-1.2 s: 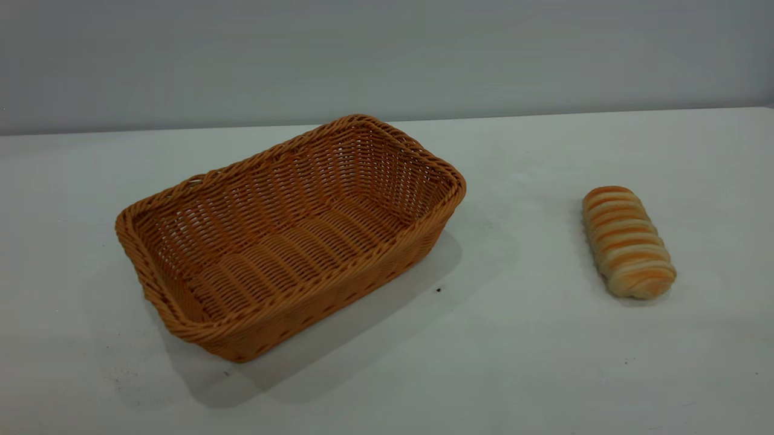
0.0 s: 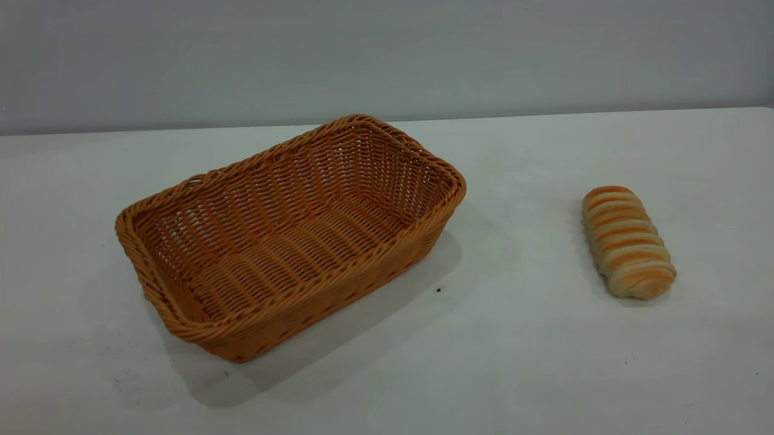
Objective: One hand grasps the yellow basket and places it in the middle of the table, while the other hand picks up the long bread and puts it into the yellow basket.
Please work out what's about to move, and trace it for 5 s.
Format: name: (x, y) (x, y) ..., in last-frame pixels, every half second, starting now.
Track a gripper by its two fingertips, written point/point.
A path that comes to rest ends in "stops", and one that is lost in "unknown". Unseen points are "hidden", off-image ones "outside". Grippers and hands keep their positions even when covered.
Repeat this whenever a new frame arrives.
yellow-brown wicker basket: (290, 238) (290, 238) (290, 238) (299, 236) (310, 232) (375, 197) (380, 213) (381, 225) stops
long striped bread: (628, 242) (628, 242) (628, 242) (628, 242) (628, 242) (628, 242) (628, 242) (628, 242) (631, 242) (554, 149) (446, 209)
robot's left gripper: outside outside outside (63, 269)/(122, 234) (190, 304)/(227, 281) (254, 239)/(262, 236) (256, 265)/(264, 263) (223, 266)/(272, 258) (180, 111)/(230, 104) outside outside
robot's right gripper: outside outside outside (683, 53)/(738, 61) (680, 61)/(734, 70) (672, 152)/(729, 156) (625, 185)/(674, 186) (615, 228)/(660, 226) (637, 239)/(641, 238) (577, 102)/(581, 102) (401, 164)/(429, 155)

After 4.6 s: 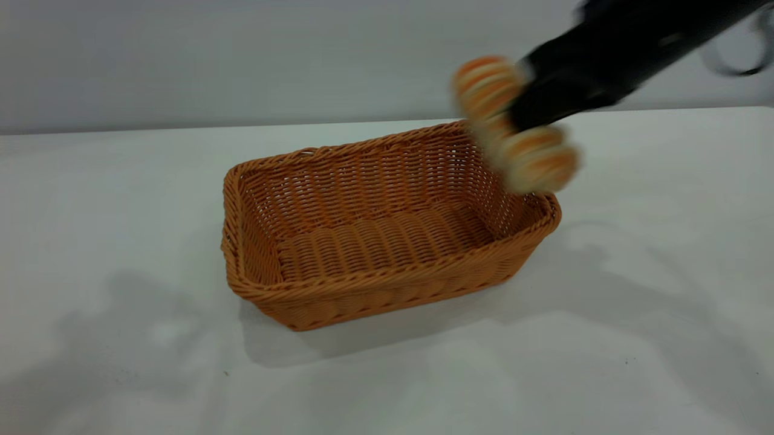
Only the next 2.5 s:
long striped bread: (514, 126) (423, 237) stops
robot's right gripper: (509, 124)/(514, 124) (391, 151)/(431, 140) outside outside outside outside

